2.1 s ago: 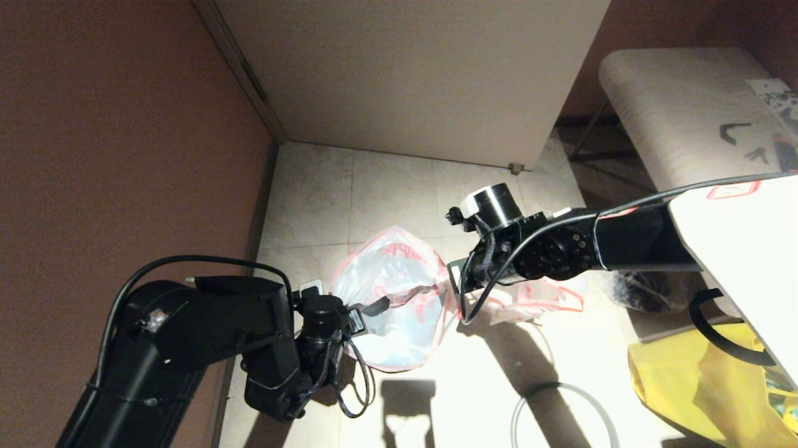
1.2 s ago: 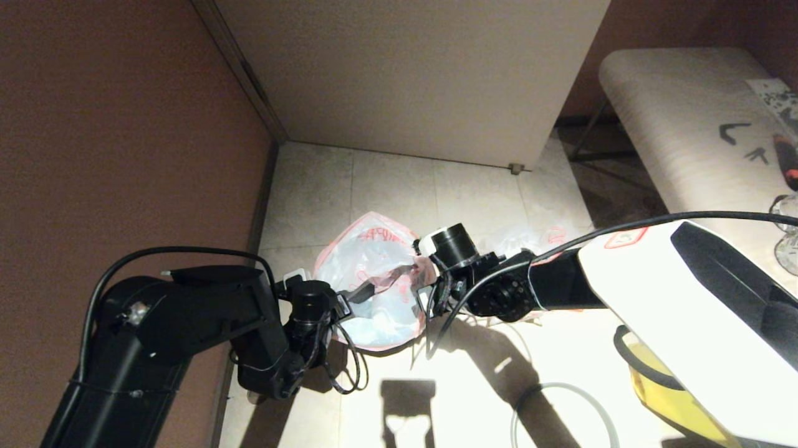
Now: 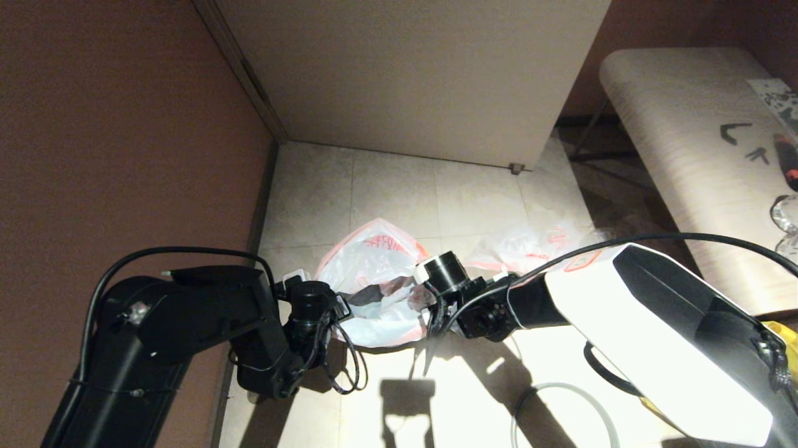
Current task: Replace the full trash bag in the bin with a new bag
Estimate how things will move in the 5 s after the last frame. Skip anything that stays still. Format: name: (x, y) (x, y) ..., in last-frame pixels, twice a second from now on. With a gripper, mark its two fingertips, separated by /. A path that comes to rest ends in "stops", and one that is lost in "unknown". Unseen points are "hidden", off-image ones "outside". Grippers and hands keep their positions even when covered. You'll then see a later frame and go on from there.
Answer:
white plastic bag with red trim: (373, 285) (375, 289) (378, 292) (380, 299) (383, 298) (392, 315) (402, 336) (403, 341) stops
round black trash bin: (375, 292) (377, 295) (379, 297) (382, 300) (383, 300) (391, 316) (401, 334) stops
robot's left gripper: (324, 299)/(328, 297) (326, 302)/(330, 300) (326, 303)/(331, 301) (327, 304)/(332, 303) (329, 305)/(333, 303) (344, 324)/(349, 322) (351, 335)/(355, 334) (341, 333)/(362, 329) (322, 334)/(360, 329) (334, 285)/(378, 292) (339, 260)/(381, 280)
robot's right gripper: (443, 307)/(444, 307) (445, 310)/(446, 310) (435, 314)/(452, 307) (432, 330)/(469, 315) (421, 306)/(457, 293) (438, 273)/(439, 273) (443, 269)/(444, 269) (444, 268)/(445, 268) (450, 276)/(451, 275) (478, 269)/(479, 269) (511, 270)/(512, 270)

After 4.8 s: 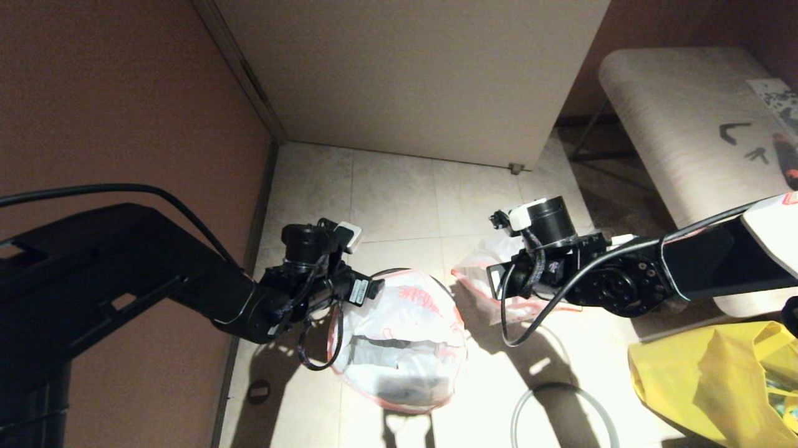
robot's left gripper: (340, 264)/(382, 282) (341, 261)/(383, 281) (347, 264)/(377, 277) (364, 271)/(365, 272) (370, 262)/(371, 262) (363, 275)/(374, 277) (347, 283)/(380, 290) (340, 260)/(382, 267) (321, 219)/(371, 223) (325, 210)/(362, 211) (342, 207)/(343, 207)
robot's right gripper: (501, 270)/(502, 270) (516, 270)/(517, 270) (520, 270)/(521, 270) (522, 271)/(523, 271) (518, 274)/(519, 274) (518, 275)/(519, 275) (515, 276)/(516, 276) (485, 279)/(486, 279) (442, 294)/(461, 285) (426, 308)/(460, 289) (431, 315)/(465, 296)

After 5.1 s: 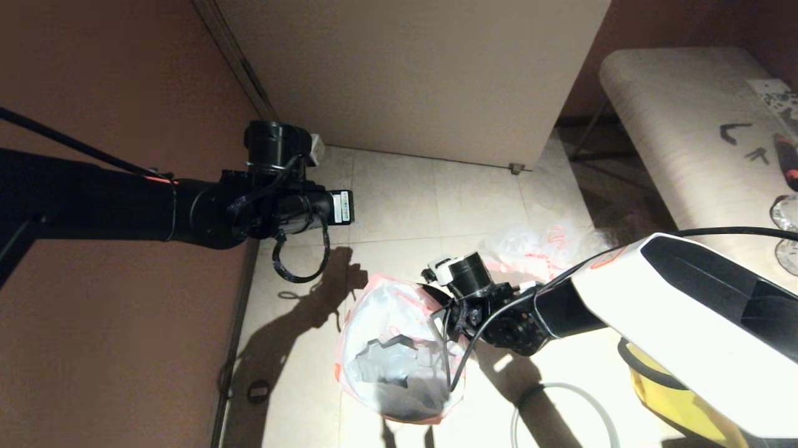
white plastic bag with red trim: (399, 351) (400, 350) (403, 351) (400, 352) (397, 353) (392, 354) (386, 356) (381, 358) (377, 359) stops
round black trash bin: (405, 350) (405, 350) (405, 350) (402, 351) (398, 352) (393, 353) (388, 355) (382, 357) (378, 357) stops
robot's right gripper: (436, 313)/(462, 299) (451, 303)/(452, 302) (472, 292)/(473, 292) (473, 301)/(474, 300) (464, 305)/(465, 305) (445, 299)/(446, 298) (427, 295)/(428, 294) (432, 296)/(433, 295) (437, 306)/(438, 305) (435, 309)/(437, 308) (423, 307)/(449, 295)

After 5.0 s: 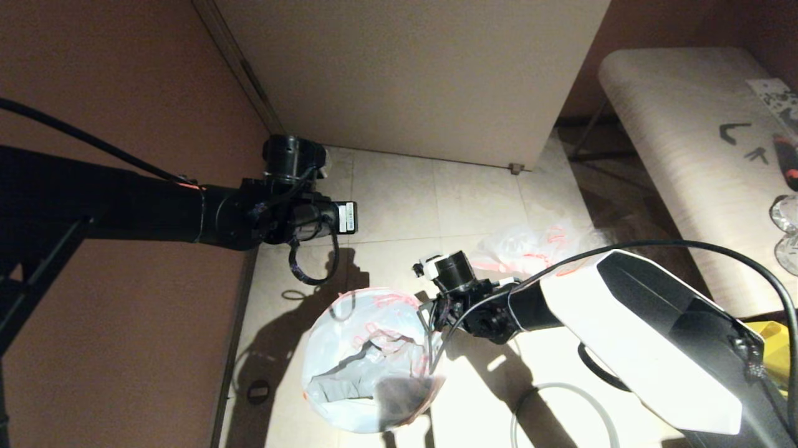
robot's left gripper: (342, 218)/(343, 218) (338, 222)/(339, 222) (339, 223)/(340, 223) (341, 226)/(342, 226) (345, 234)/(346, 234) (348, 239)/(348, 239) (349, 245)/(350, 245) (349, 244)/(349, 244) (351, 273)/(352, 273) (385, 350)/(386, 350) (403, 359)/(404, 359)
robot's right gripper: (423, 307)/(449, 295) (427, 325)/(465, 307) (436, 311)/(477, 295) (442, 319)/(480, 307) (448, 319)/(484, 315) (454, 326)/(487, 324) (457, 316)/(484, 322) (466, 303)/(491, 311) (490, 295)/(506, 297) (532, 310)/(533, 310) (544, 305)/(545, 305)

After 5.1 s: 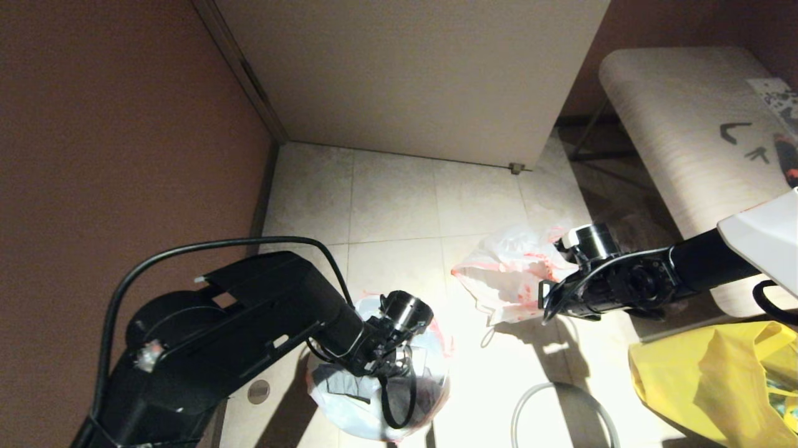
robot's left gripper: (403, 360)/(404, 360) (396, 354)/(397, 354) (390, 344)/(390, 345) (385, 340)/(385, 340) (381, 299)/(381, 299) (361, 221)/(362, 221) (355, 187)/(356, 187) (368, 191)/(369, 191) (378, 196)/(379, 196) (370, 187)/(371, 187) (368, 183)/(369, 183)
robot's right gripper: (543, 304)/(544, 304) (540, 304)/(540, 304) (539, 302)/(540, 302) (537, 294)/(538, 294) (538, 323)/(539, 323) (542, 341)/(543, 341) (571, 367)/(572, 366) (605, 387)/(606, 386) (579, 393)/(591, 382) (568, 397)/(585, 373) (565, 399)/(576, 379)

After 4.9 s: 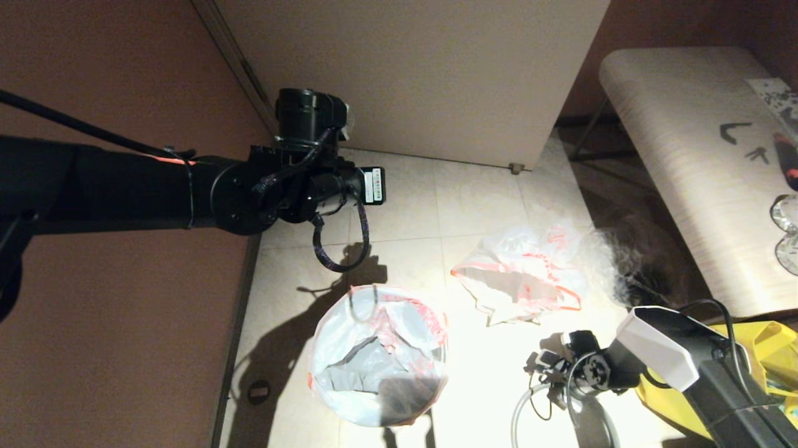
gray bin rim ring: (566, 438) (545, 436) (547, 393) (552, 316) (480, 271) (433, 286) (404, 321) (383, 346) (380, 352) (374, 358) (368, 362)
robot's left gripper: (368, 184)/(369, 184) (368, 183)/(369, 183) (367, 185)/(368, 185) (360, 185)/(361, 185) (351, 174)/(352, 174) (337, 165)/(339, 165) stops
robot's right gripper: (564, 398)/(576, 376) (571, 392)/(572, 392) (585, 361)/(585, 361) (613, 300)/(613, 300) (556, 258)/(557, 258) (481, 277)/(482, 277) (459, 306)/(460, 306) (442, 321)/(443, 321) (437, 324)/(438, 324) stops

